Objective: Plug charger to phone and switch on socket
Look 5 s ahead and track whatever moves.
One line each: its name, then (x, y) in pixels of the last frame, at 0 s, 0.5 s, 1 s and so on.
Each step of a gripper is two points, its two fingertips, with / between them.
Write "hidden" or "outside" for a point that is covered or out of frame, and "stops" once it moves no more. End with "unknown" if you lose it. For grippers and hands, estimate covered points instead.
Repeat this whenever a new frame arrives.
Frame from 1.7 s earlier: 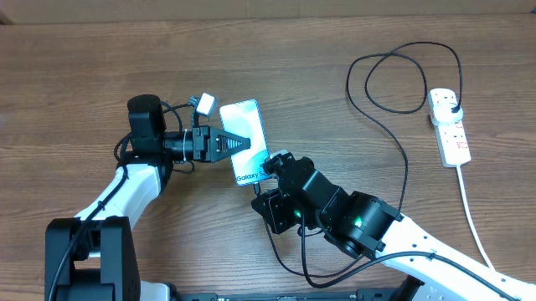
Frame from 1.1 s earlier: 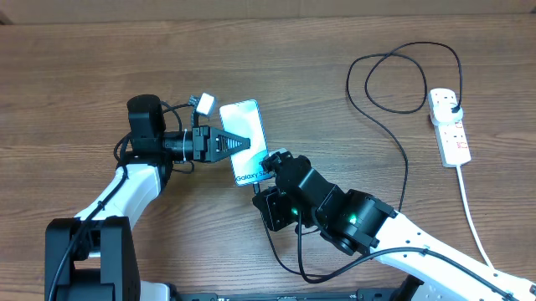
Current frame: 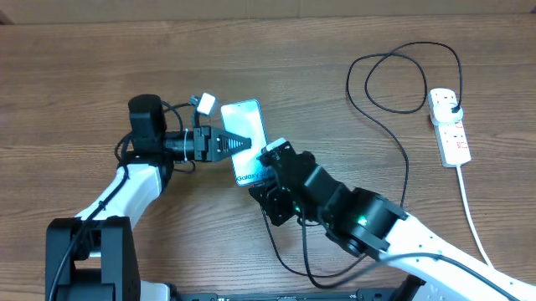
Galaxy smartphone with blue screen: (246, 142) (252, 148) (259, 154) (265, 160) (260, 160) (256, 160) stops
black charger cable plug: (257, 189) (260, 192) (263, 195) (266, 198) (261, 199) stops
robot's left gripper: (250, 143)/(250, 143) (287, 140)/(288, 140) (291, 148)/(291, 148) (264, 161)/(265, 161) (258, 163)/(259, 163) (257, 161)/(259, 161) (252, 162)/(258, 161) (242, 162)/(262, 158) (234, 158)/(263, 153) (210, 129)/(244, 126) (143, 119)/(195, 119)
robot's right gripper: (254, 190)/(264, 184) (268, 212)/(296, 192) (280, 222)/(309, 200) (275, 224)/(307, 203) (265, 222)/(303, 204) (262, 219)/(299, 201) (258, 215)/(294, 196) (255, 203)/(293, 190) (286, 179)/(326, 187) (390, 171)/(391, 172) (450, 160)/(450, 160)

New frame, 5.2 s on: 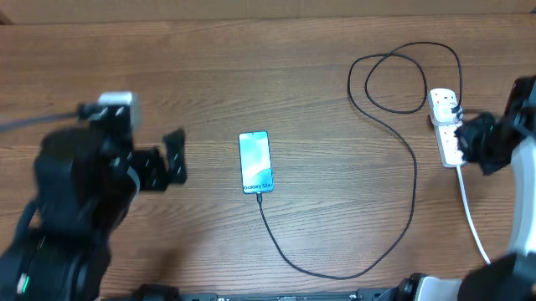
robot's left gripper: (120, 141)/(178, 139) (111, 183)/(170, 179) (110, 187)/(168, 183) (88, 223)/(152, 222) (94, 253)/(155, 251) (95, 259)/(156, 257) stops
robot's right gripper: (462, 145)/(462, 145) (473, 135)/(473, 135) (464, 130)/(464, 130) (460, 125)/(460, 125) (460, 125)/(460, 125) (466, 120)/(466, 120) (460, 125)/(460, 125) (458, 125)/(458, 125) (458, 127)/(458, 127) (461, 132)/(461, 132) (478, 132)/(478, 132)

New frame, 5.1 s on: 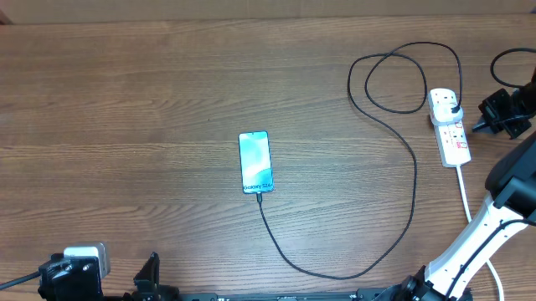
robot's left gripper: (95, 260)/(156, 257) (90, 274)/(152, 273) (90, 278)/(152, 277) (90, 278)/(152, 277) (90, 278)/(152, 277) outside outside outside outside outside (105, 205)/(160, 207)
robot's right gripper: (475, 129)/(475, 129) (471, 124)/(471, 124) (467, 121)/(467, 121) (461, 124)/(461, 124) (458, 127)/(458, 127) (472, 112)/(472, 112) (476, 92)/(476, 92) (472, 158)/(472, 158) (463, 179)/(463, 179) (474, 218)/(477, 219) (466, 219)/(468, 219)

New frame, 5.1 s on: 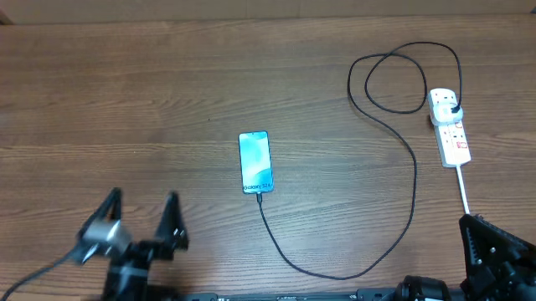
robot's left gripper: (119, 189)/(172, 192) (154, 172)/(197, 174) (161, 177)/(202, 179) stops
robot's right gripper: (464, 219)/(467, 219) (460, 220)/(462, 220) (446, 219)/(472, 221) (431, 218)/(485, 222) (424, 200)/(481, 201) (389, 178)/(439, 163) (380, 169)/(423, 159) (387, 164)/(430, 160) (384, 167)/(424, 166) stops

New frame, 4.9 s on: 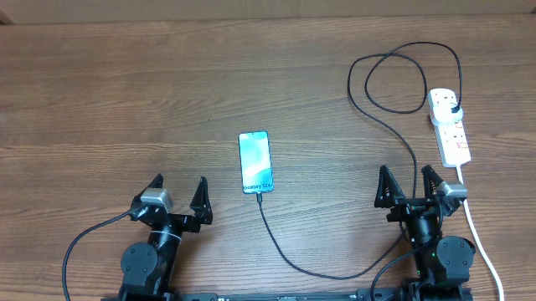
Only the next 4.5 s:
robot's left gripper: (161, 177)/(202, 179) (159, 175)/(203, 181) (147, 176)/(192, 178) stops

